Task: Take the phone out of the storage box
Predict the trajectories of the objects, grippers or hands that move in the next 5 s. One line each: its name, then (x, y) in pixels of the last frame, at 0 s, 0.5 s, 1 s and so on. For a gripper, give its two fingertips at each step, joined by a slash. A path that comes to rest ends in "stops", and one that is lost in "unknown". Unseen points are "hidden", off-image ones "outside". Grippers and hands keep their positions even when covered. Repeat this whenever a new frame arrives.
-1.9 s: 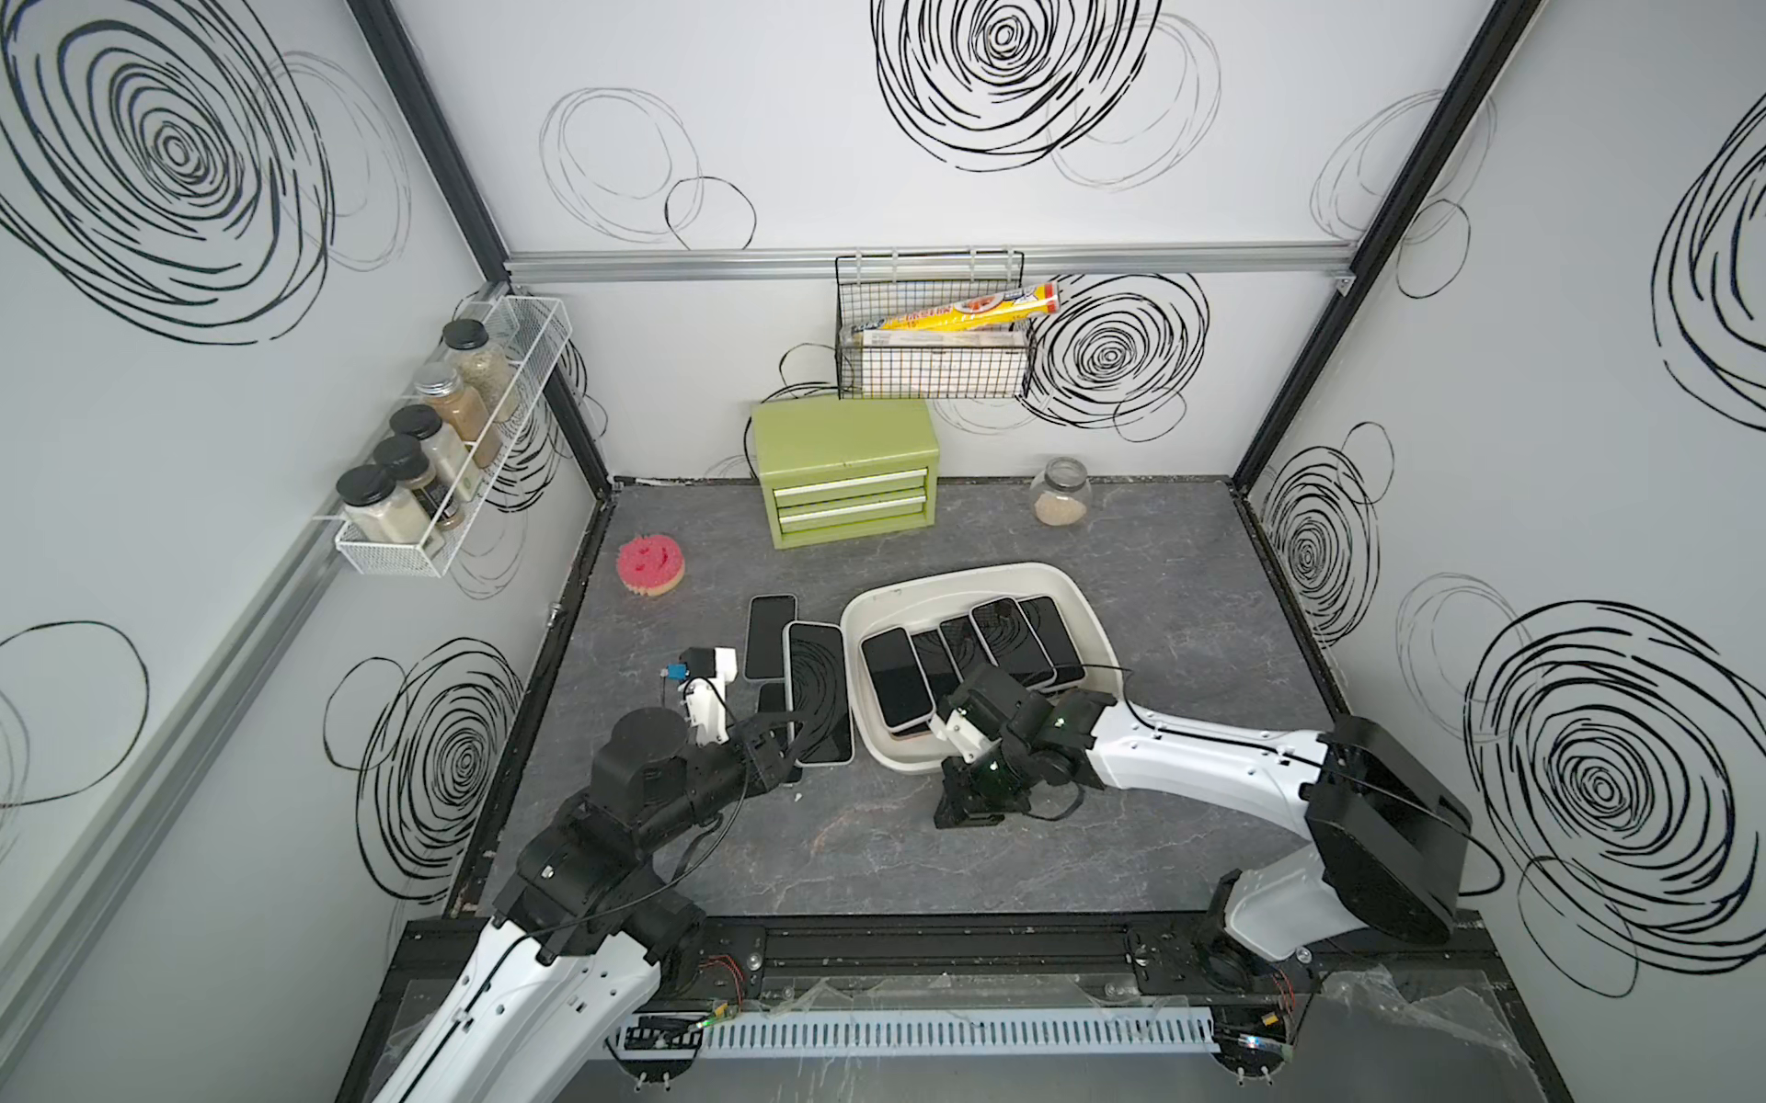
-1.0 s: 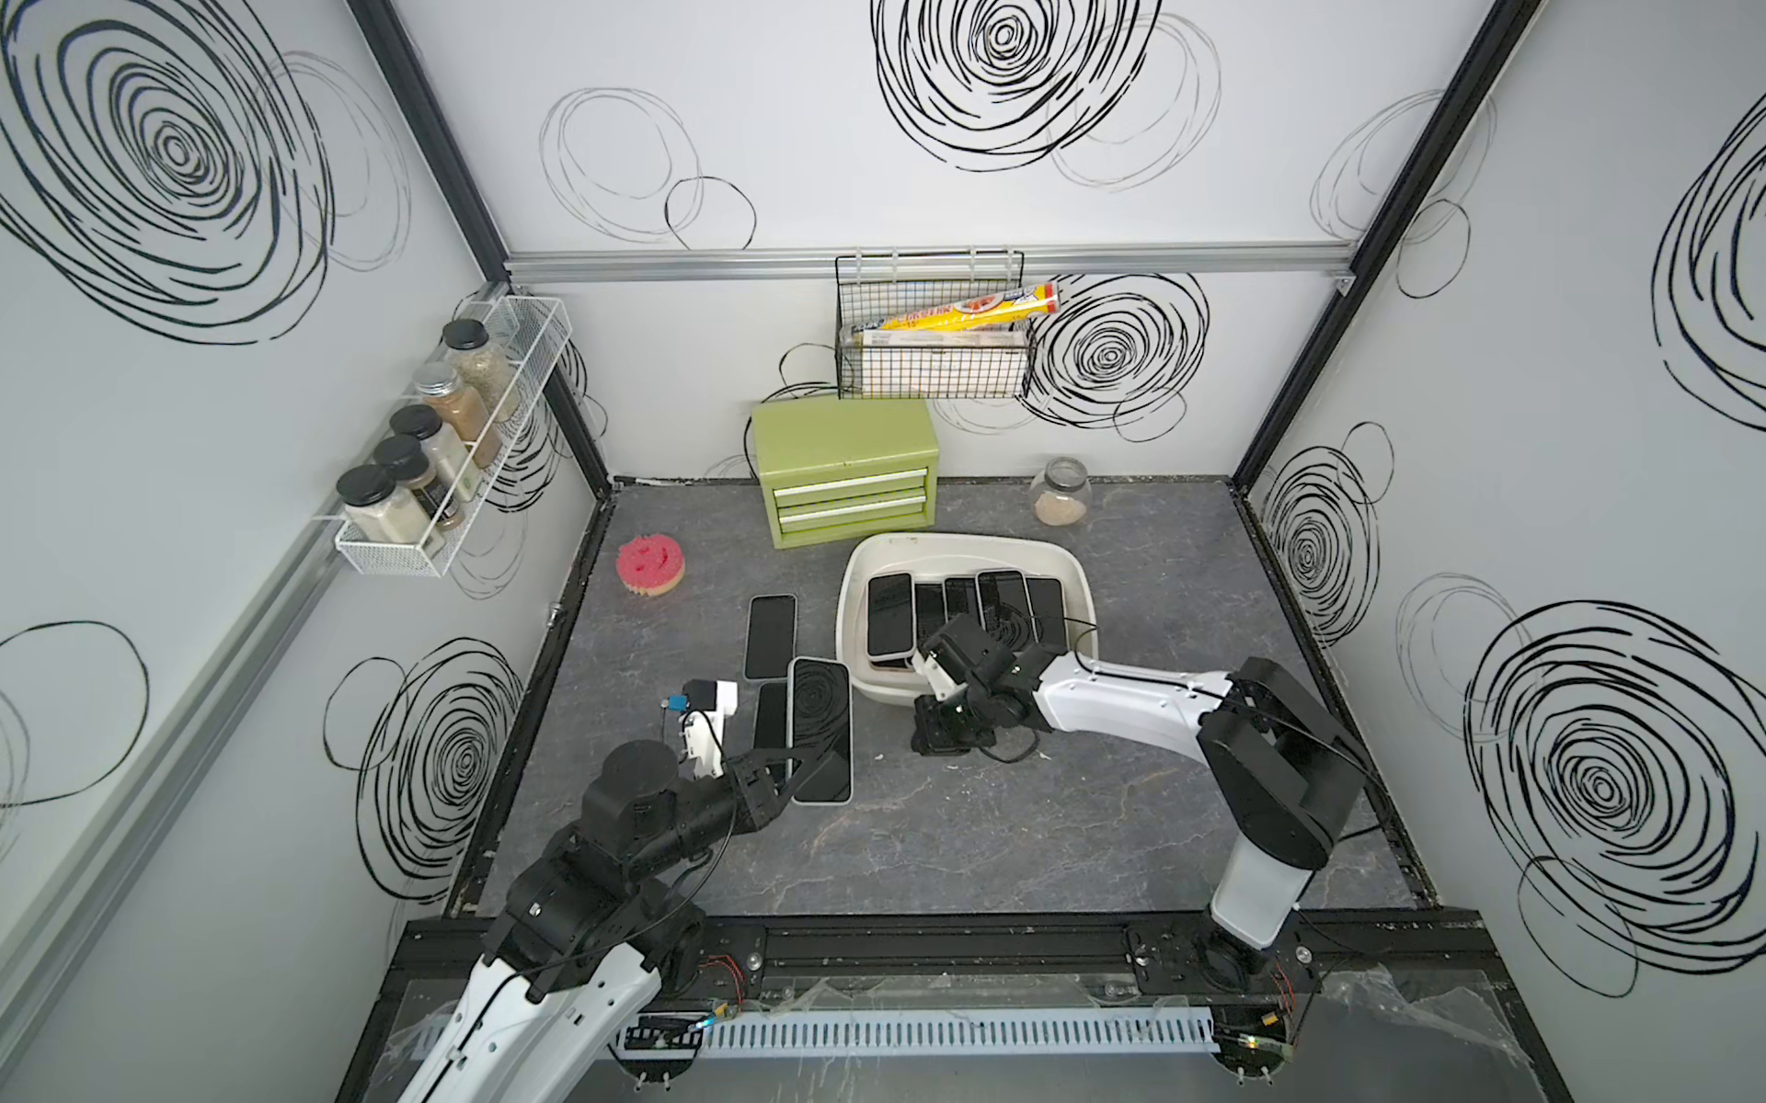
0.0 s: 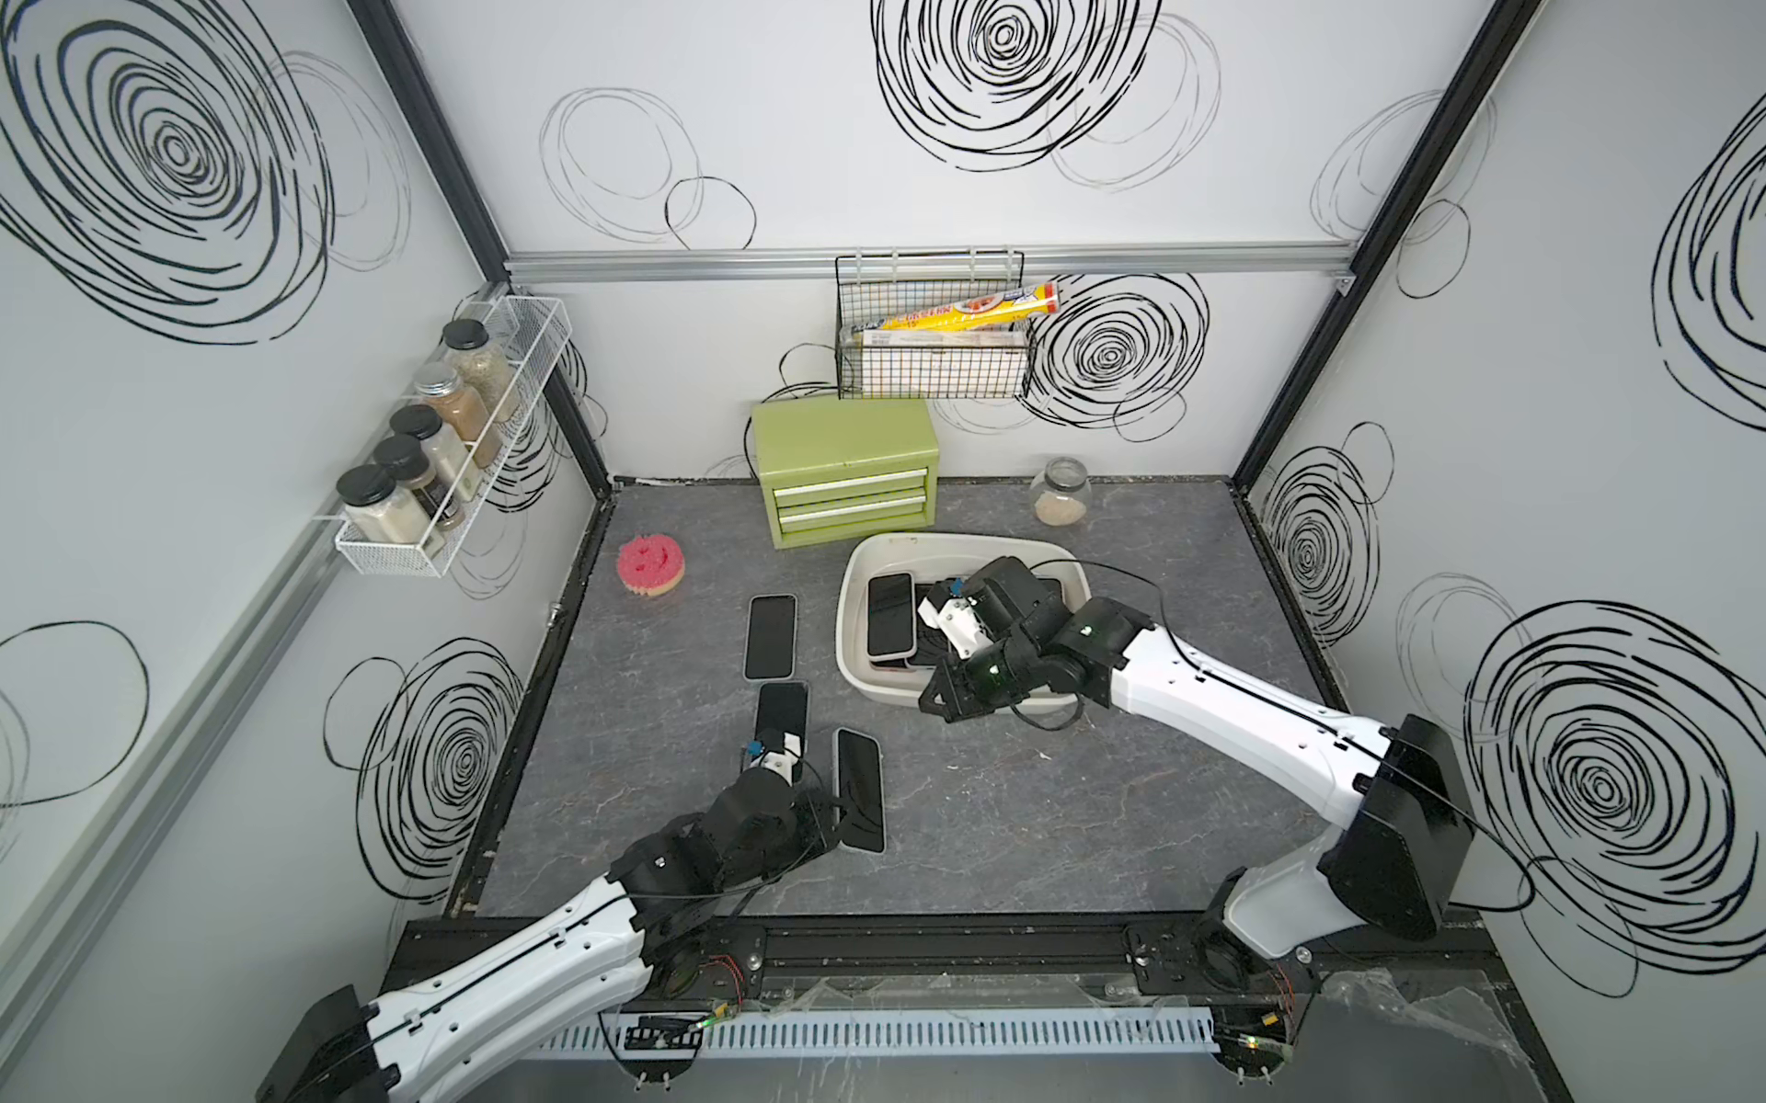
black phone with light rim: (858, 789) (874, 775) (889, 763) stops
robot's left gripper: (848, 813)/(855, 808) (862, 799)/(869, 795) (878, 782)/(885, 779) (858, 791)/(882, 780) (832, 777)/(877, 757) (785, 711)/(842, 676) (751, 679)/(813, 643) (753, 689)/(815, 654) (749, 700)/(811, 665) stops
robot's right gripper: (922, 706)/(923, 706) (923, 706)/(924, 705) (924, 710)/(925, 710) (928, 719)/(929, 719) (918, 717)/(941, 712) (853, 621)/(919, 608) (867, 627)/(930, 609) (860, 633)/(921, 615) (863, 640)/(922, 622) (866, 637)/(923, 618) (903, 570)/(971, 559)

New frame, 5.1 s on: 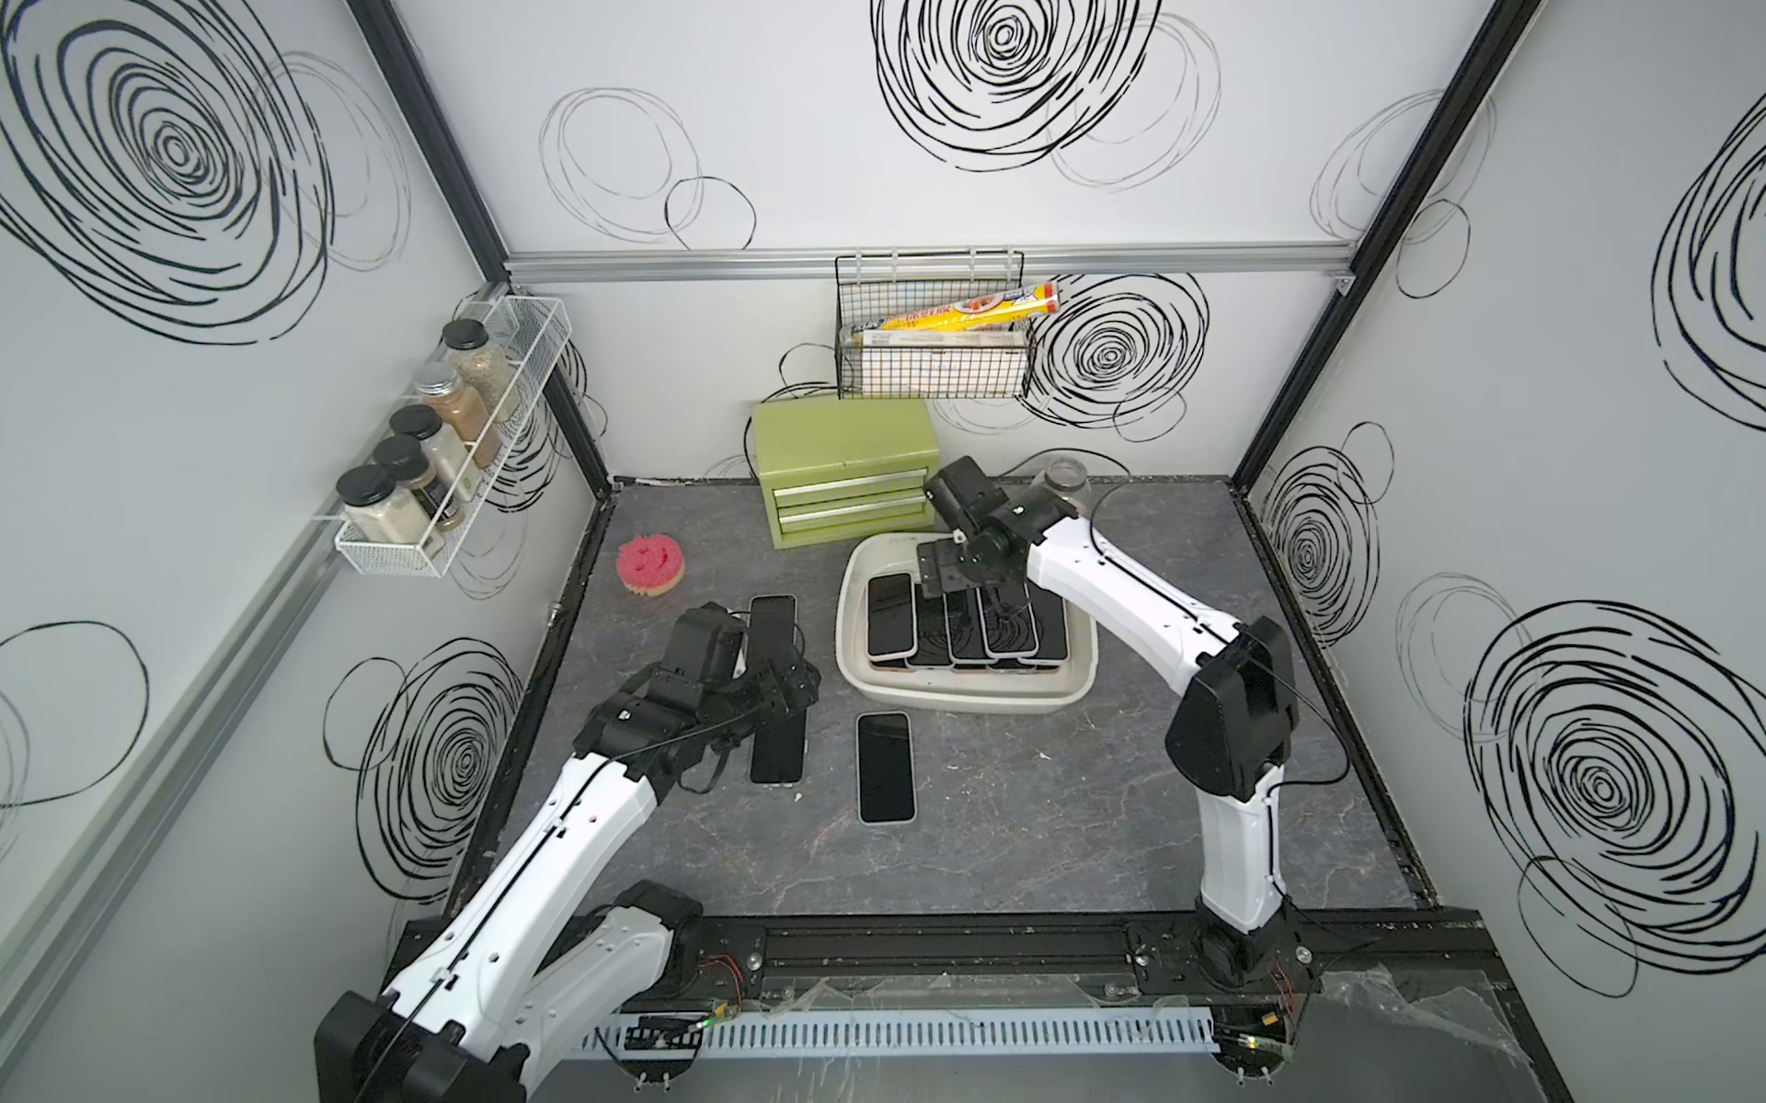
robot's left gripper: (756, 711)/(817, 676) (771, 722)/(832, 687) (770, 729)/(830, 693) (770, 726)/(830, 690) (770, 726)/(830, 691) (770, 723)/(830, 688) (849, 685)/(903, 662) (922, 689)/(973, 673) (961, 654)/(1007, 638) (968, 646)/(1011, 630) (973, 635)/(992, 627)
robot's right gripper: (937, 576)/(1005, 568) (969, 623)/(1032, 615) (976, 630)/(1039, 621) (974, 625)/(1035, 616) (968, 607)/(1026, 598) (977, 605)/(1023, 598) (974, 597)/(1020, 591) (970, 602)/(1016, 596) (960, 605)/(1006, 602) stops

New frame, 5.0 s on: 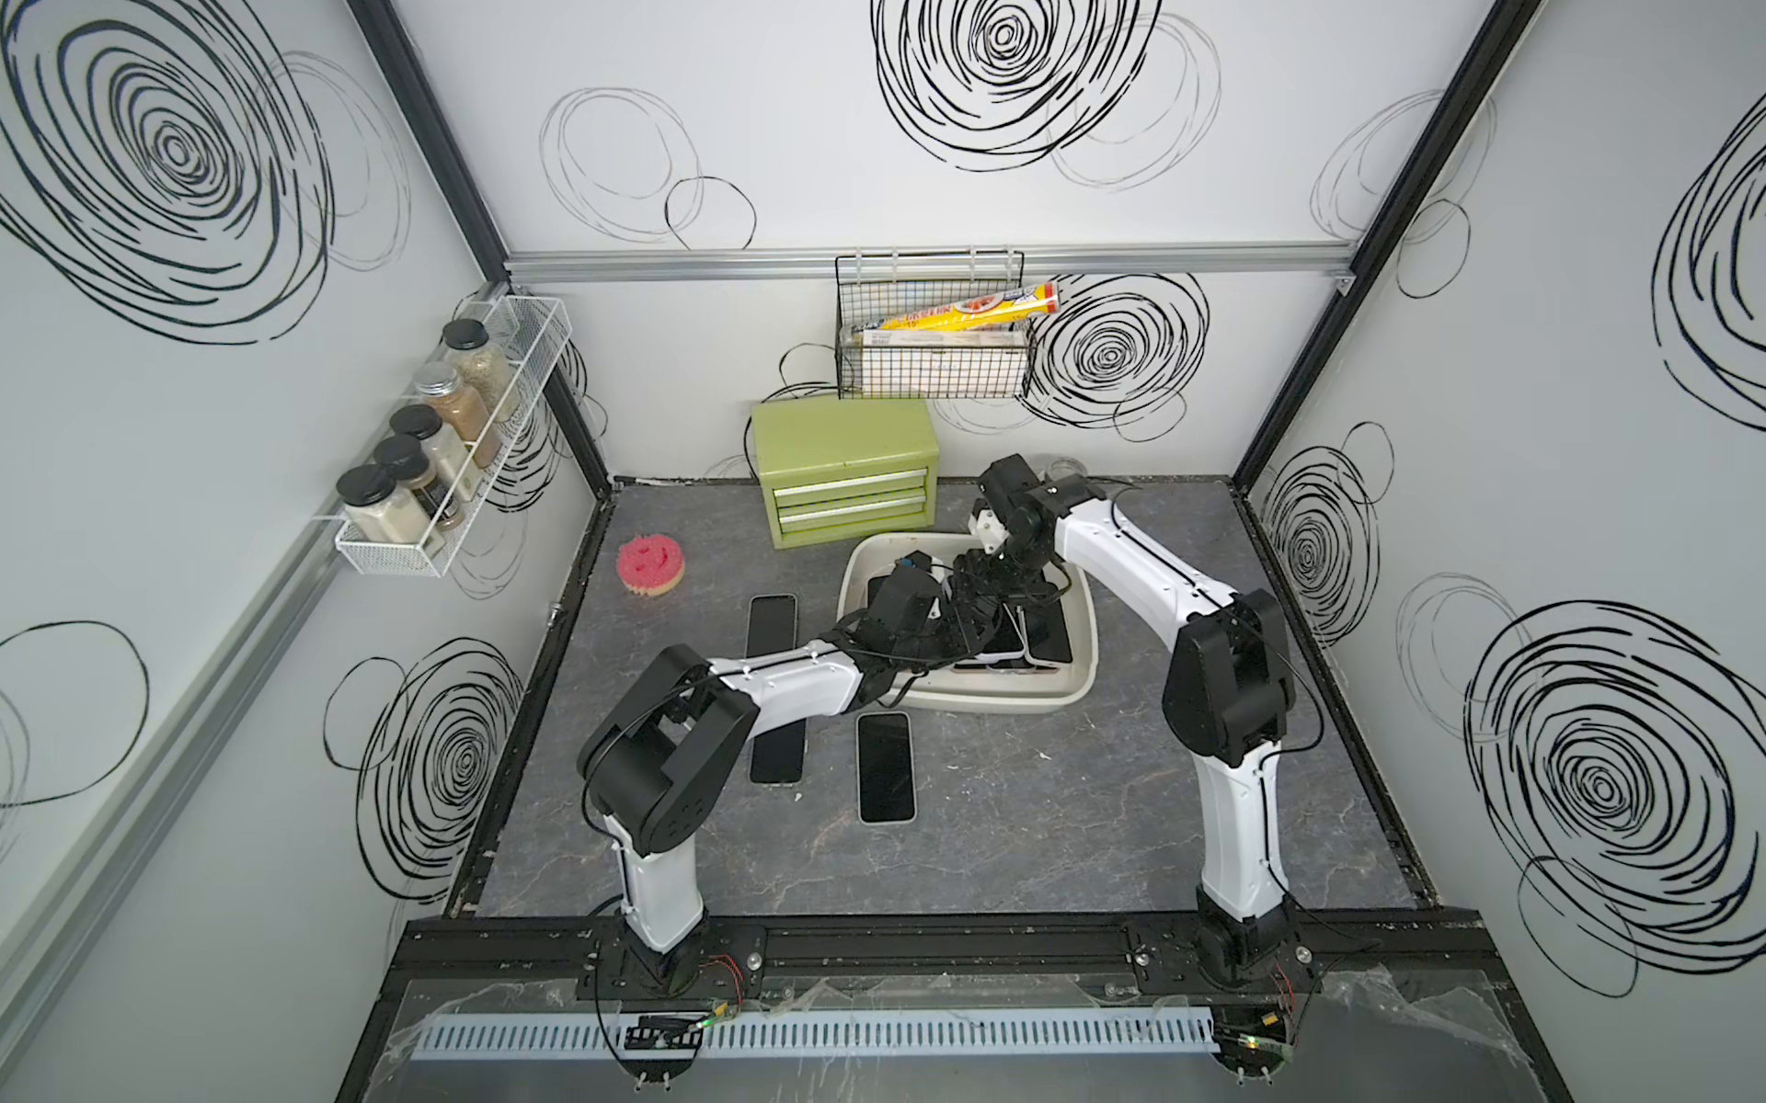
black phone with light rim: (991, 615) (977, 629) (970, 627) (963, 666) (955, 765) (964, 791) (985, 767) stops
robot's left gripper: (973, 635)/(992, 627) (965, 635)/(974, 631) (962, 610)/(971, 606) (940, 715)/(949, 711) (937, 808)/(946, 804) (953, 806)/(962, 802) (973, 781)/(981, 777) (962, 785)/(984, 775) (944, 783)/(992, 765) (898, 740)/(958, 716) (835, 724)/(897, 696)
robot's right gripper: (954, 605)/(999, 604) (950, 607)/(978, 608) (959, 540)/(1009, 547) (998, 485)/(1048, 499) (996, 499)/(1042, 513) (996, 512)/(1041, 527) (999, 521)/(1045, 534) (1001, 542)/(1048, 556) (1007, 566)/(1062, 576) (959, 602)/(1021, 598) (938, 594)/(998, 588)

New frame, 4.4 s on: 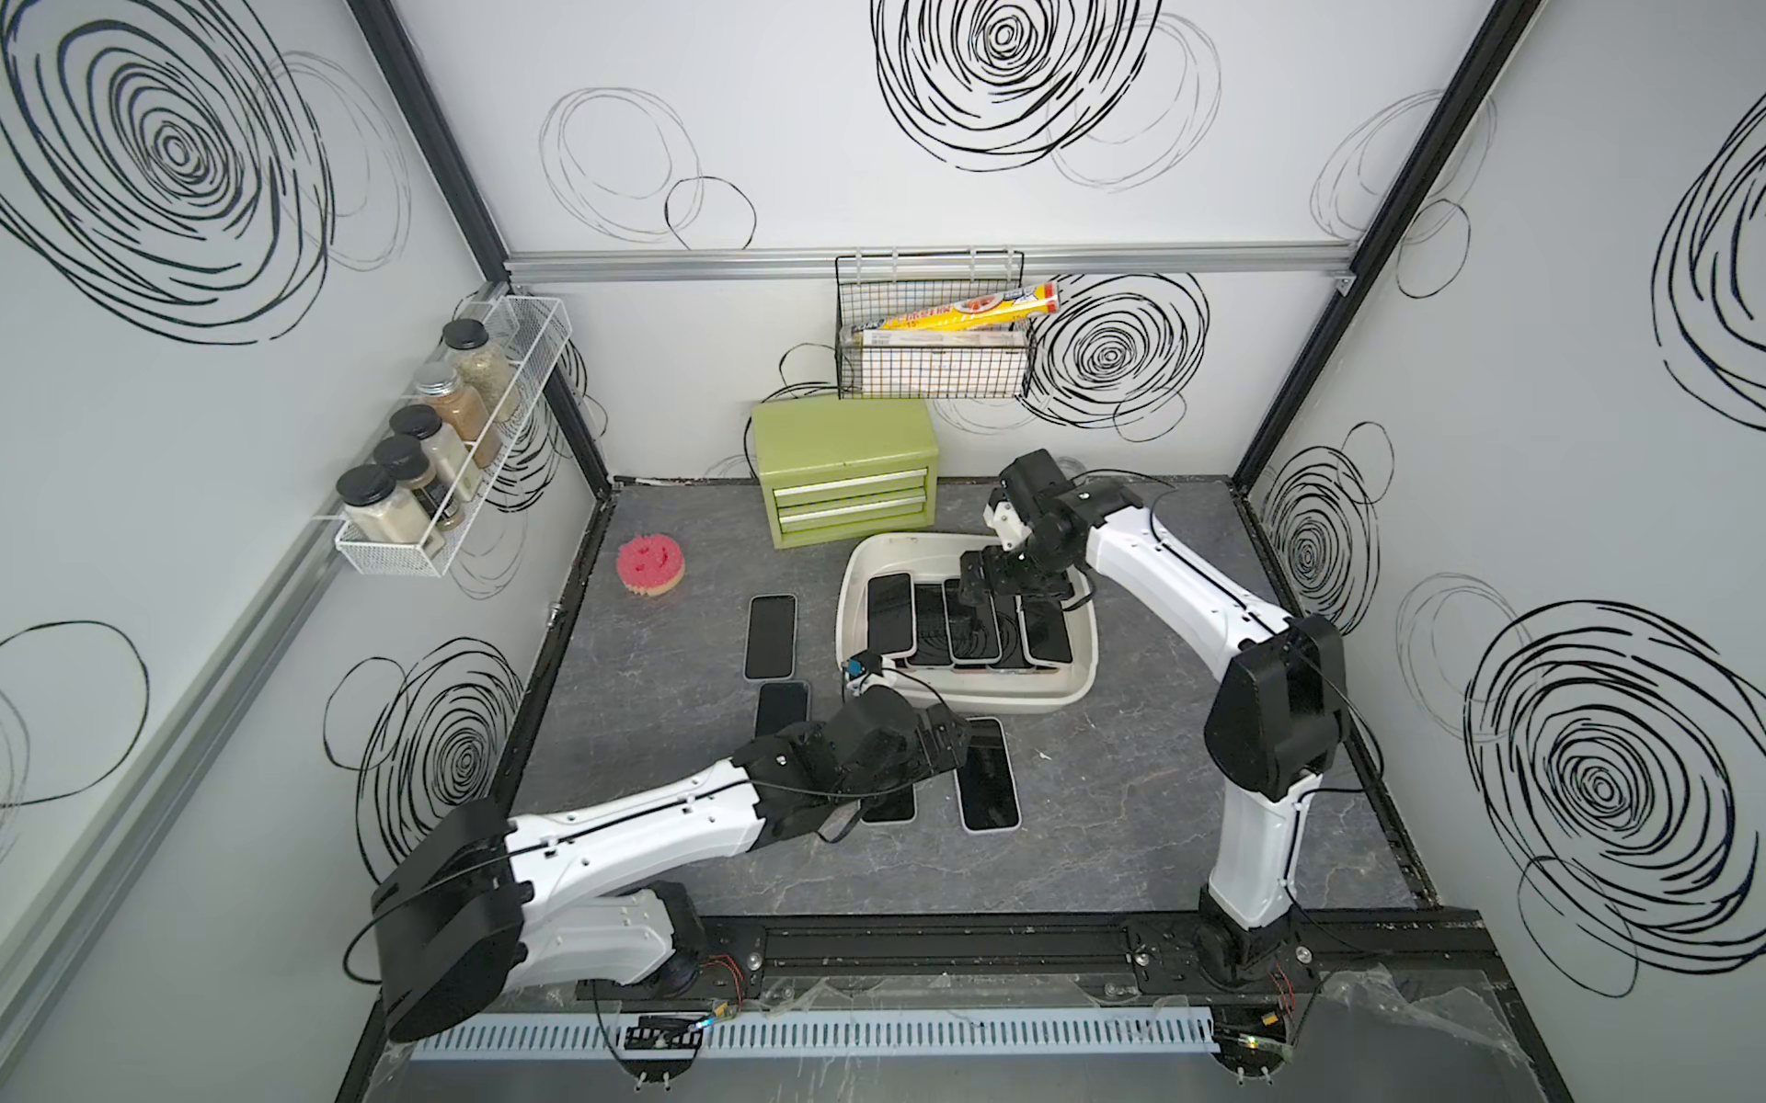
robot's left gripper: (906, 749)/(967, 726) (839, 723)/(900, 694) (819, 714)/(878, 682) (812, 714)/(870, 682) (808, 710)/(865, 677) (844, 688)/(895, 663) (899, 689)/(951, 674) (925, 663)/(977, 649) (935, 644)/(983, 631) (949, 630)/(959, 626) (944, 626)/(952, 623)
robot's right gripper: (963, 597)/(1025, 595) (940, 594)/(1001, 589) (940, 600)/(1000, 593) (938, 603)/(996, 595) (944, 602)/(990, 597) (948, 599)/(994, 594) (946, 599)/(992, 594) (935, 595)/(981, 593) (927, 595)/(973, 595) stops

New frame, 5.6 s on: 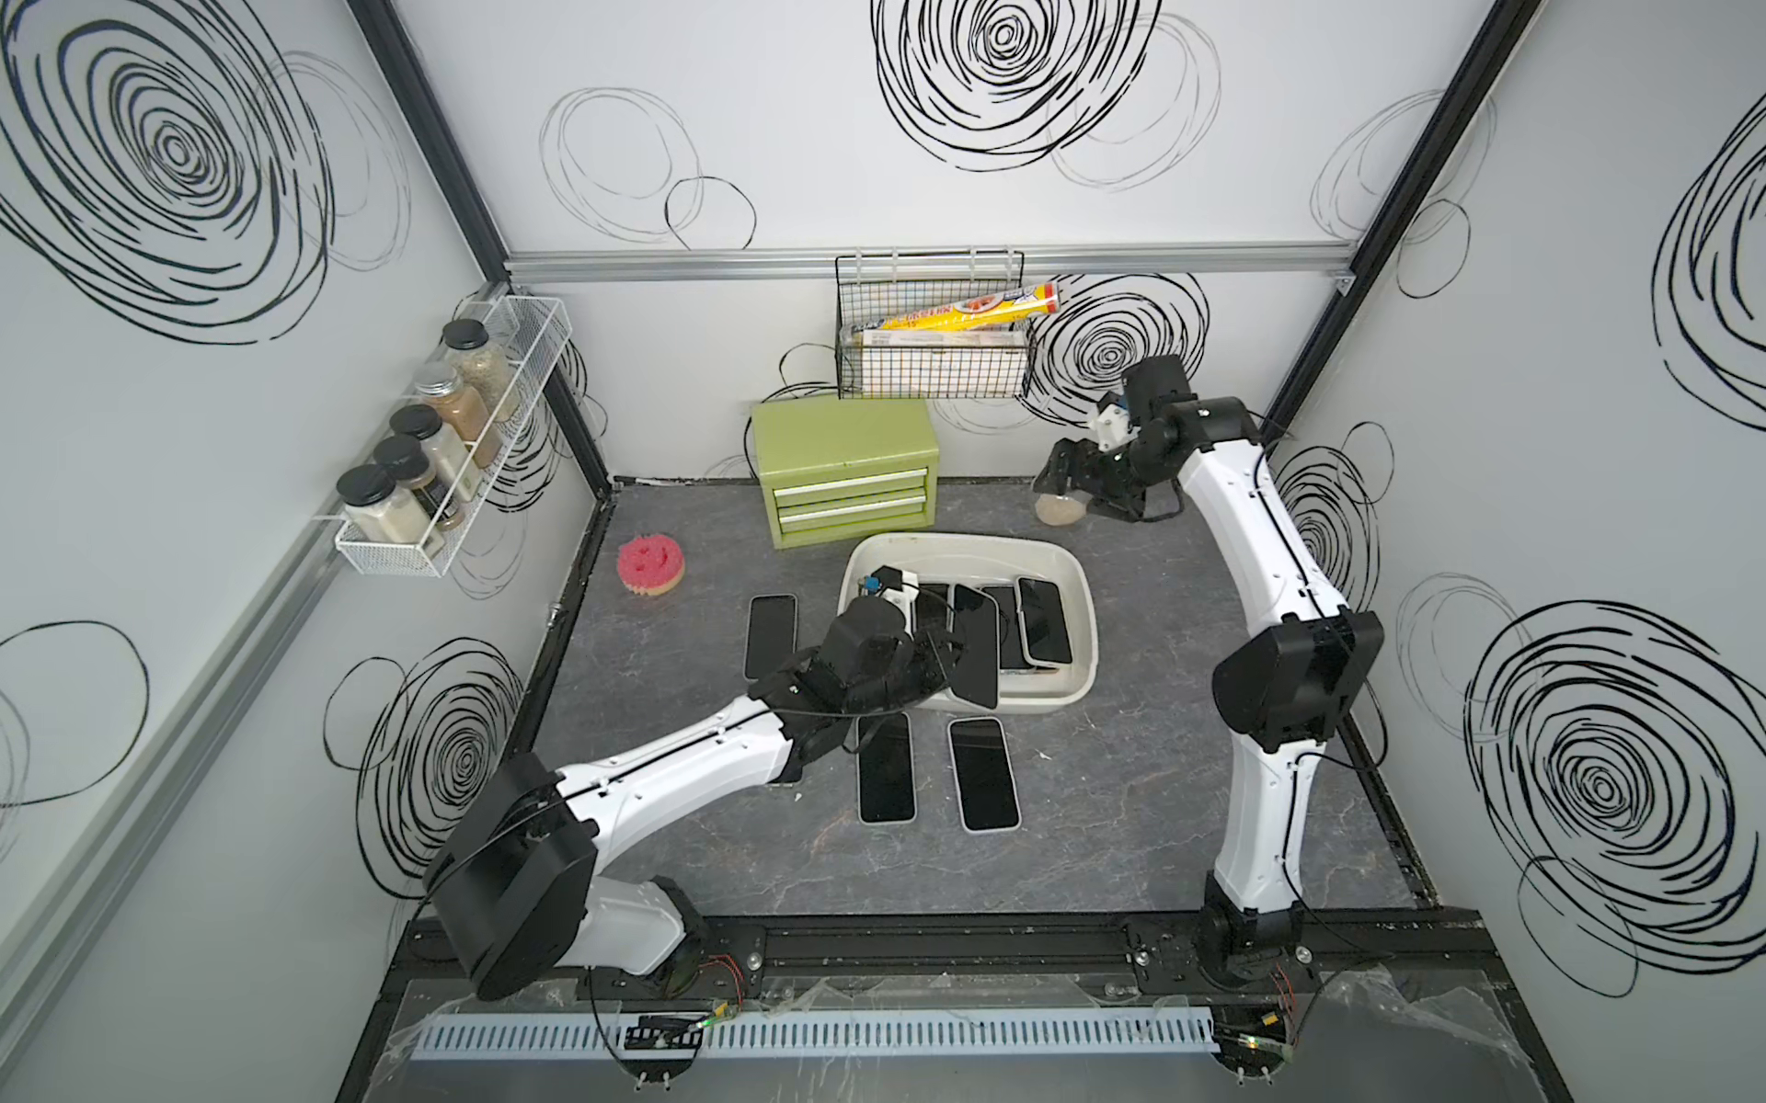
black phone with light rim: (971, 648) (1021, 743) (1063, 772) stops
robot's left gripper: (969, 653)/(977, 650) (1023, 770)/(1032, 766) (1074, 768)/(1083, 764) (1076, 770)/(1084, 766) (1053, 776)/(1086, 760) (1034, 739)/(1092, 712) (933, 646)/(997, 618) (801, 631)/(865, 601) (789, 637)/(854, 613) (875, 602)/(943, 593) (863, 623)/(928, 617)
robot's right gripper: (1035, 486)/(1087, 507) (1063, 494)/(1117, 515) (1058, 497)/(1111, 516) (1055, 504)/(1106, 523) (1058, 507)/(1109, 525) (1057, 523)/(1113, 540) (995, 576)/(1057, 582) (903, 575)/(965, 574) (891, 609)/(954, 601) (1022, 537)/(1090, 547) (998, 563)/(1063, 568)

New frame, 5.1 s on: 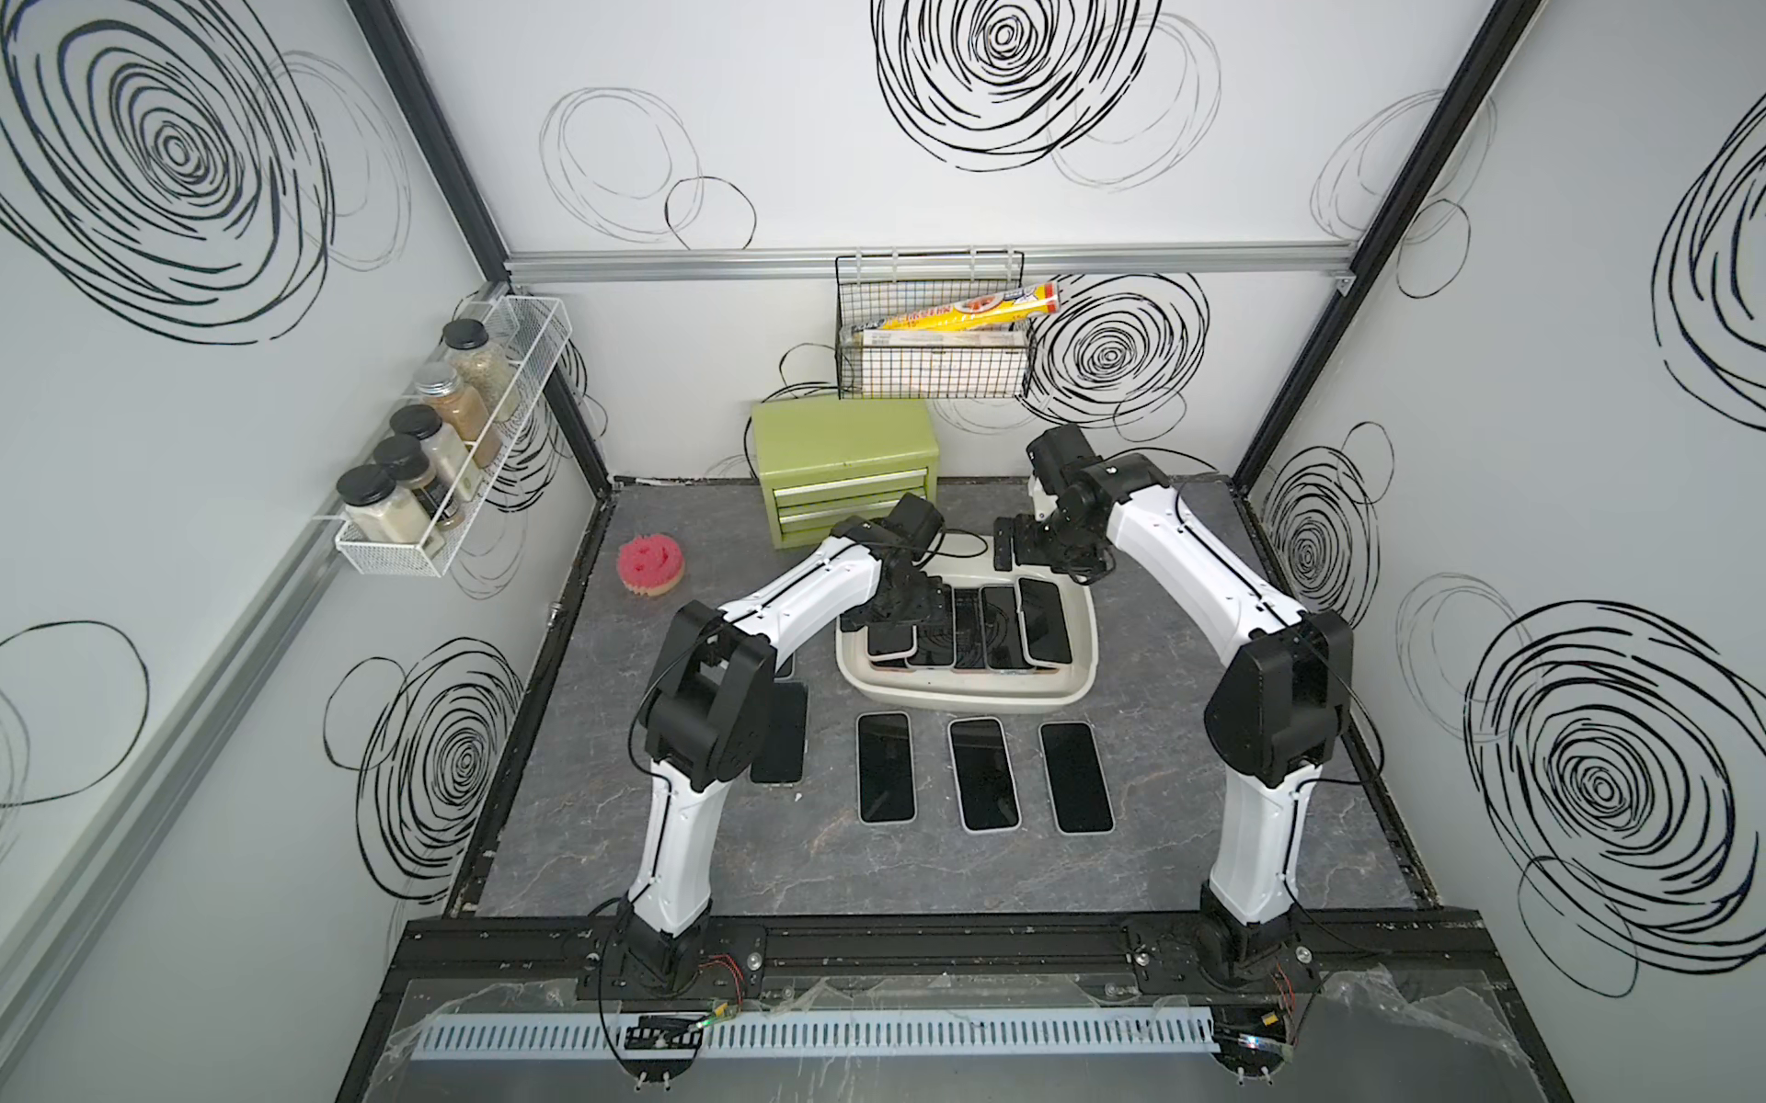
black phone with white case: (891, 618) (891, 618) (891, 618) (891, 613) (891, 610) (890, 590) (905, 581) (915, 584) (918, 590) (921, 597) (946, 604)
robot's left gripper: (864, 621)/(929, 616) (857, 619)/(919, 611) (866, 615)/(927, 609) (868, 610)/(916, 605) (868, 607)/(917, 603) (863, 584)/(913, 578) (883, 573)/(935, 565) (898, 575)/(951, 565) (898, 578)/(951, 567) (894, 589)/(948, 576) (868, 506)/(925, 473)
robot's right gripper: (996, 563)/(1062, 568) (992, 562)/(1057, 565) (990, 547)/(1055, 549) (989, 545)/(1052, 547) (981, 555)/(1042, 558) (951, 609)/(992, 631) (931, 595)/(959, 616) (921, 597)/(944, 617) (921, 590)/(928, 599) (924, 603)/(927, 606) (973, 621)/(978, 623)

